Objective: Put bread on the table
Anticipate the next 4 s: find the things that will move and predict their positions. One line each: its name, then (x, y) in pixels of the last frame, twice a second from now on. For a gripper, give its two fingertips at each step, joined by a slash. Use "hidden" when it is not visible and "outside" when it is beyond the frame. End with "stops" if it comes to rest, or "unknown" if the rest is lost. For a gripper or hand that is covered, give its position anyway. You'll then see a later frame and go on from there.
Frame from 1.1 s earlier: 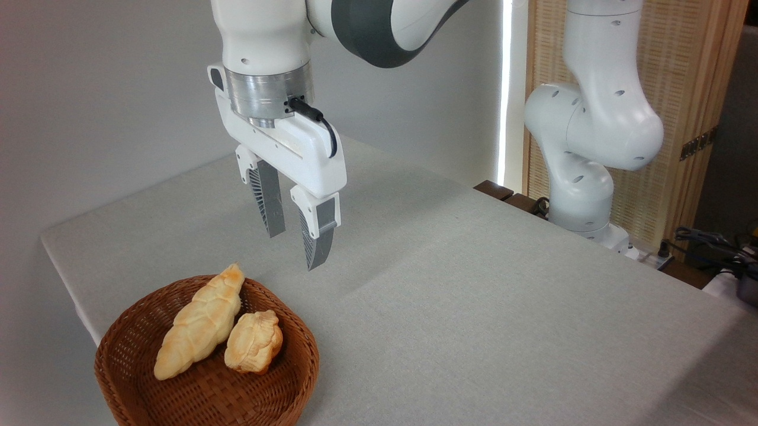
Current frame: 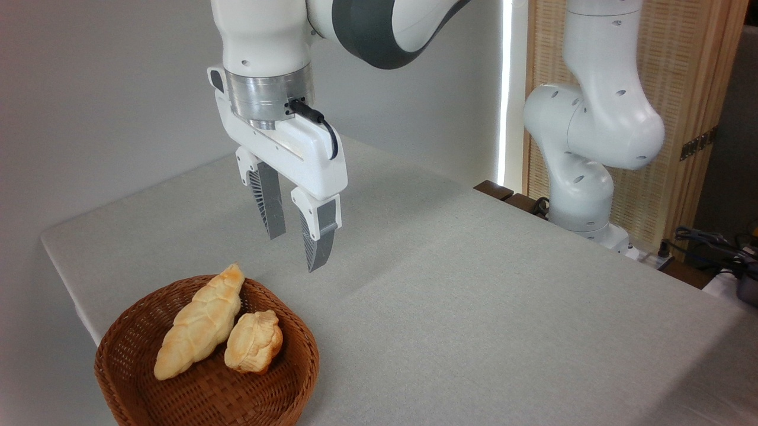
round bread roll: (253, 342) (253, 342) (253, 342) (253, 342) (253, 343) (236, 328) (271, 305) (306, 283) (334, 265)
robot gripper: (277, 235)/(315, 270) (265, 265)/(300, 300) (253, 295)/(285, 330) (242, 324)/(270, 360) (245, 330)/(267, 359) (230, 314)/(248, 337) (263, 292)/(284, 314) (297, 270)/(320, 292) (323, 253)/(349, 273)

